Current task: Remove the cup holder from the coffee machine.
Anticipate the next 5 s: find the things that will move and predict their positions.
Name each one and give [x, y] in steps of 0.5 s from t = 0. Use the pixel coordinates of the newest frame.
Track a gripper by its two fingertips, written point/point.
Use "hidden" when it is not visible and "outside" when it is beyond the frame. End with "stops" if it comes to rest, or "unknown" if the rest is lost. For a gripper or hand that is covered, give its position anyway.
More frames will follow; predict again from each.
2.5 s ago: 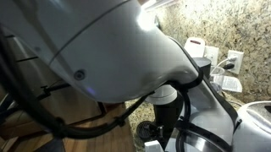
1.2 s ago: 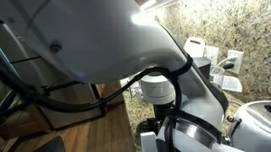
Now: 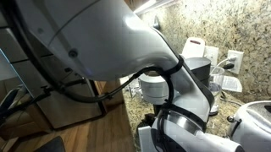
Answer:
round black cup holder: [146, 131] [146, 131] [146, 131] [146, 131] [145, 130] [145, 130] [145, 132] [144, 134] [141, 138] [139, 143] [139, 141]
gripper: [147, 143]/[143, 122] [147, 142]/[143, 122] [147, 141]/[142, 121] [147, 140]/[143, 120] [145, 135]/[143, 125] [145, 135]/[143, 127] [145, 140]/[143, 132] [145, 141]/[143, 132] [142, 149]/[140, 140] outside/[138, 145] [143, 149]/[141, 139]

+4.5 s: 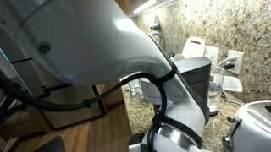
gripper: outside/[138, 145] [143, 149]/[141, 139] [144, 145]/[142, 135] outside/[150, 144] [150, 150]/[149, 140] [156, 148]/[154, 137] outside/[147, 141] outside/[140, 142] [133, 150]/[130, 139] [131, 137]/[127, 127] [127, 135]/[123, 126]

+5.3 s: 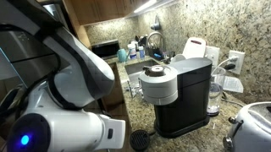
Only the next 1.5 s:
gripper: [121, 132]/[116, 125] [110, 121]/[105, 116] [99, 118]/[94, 115] [99, 120]/[90, 115]

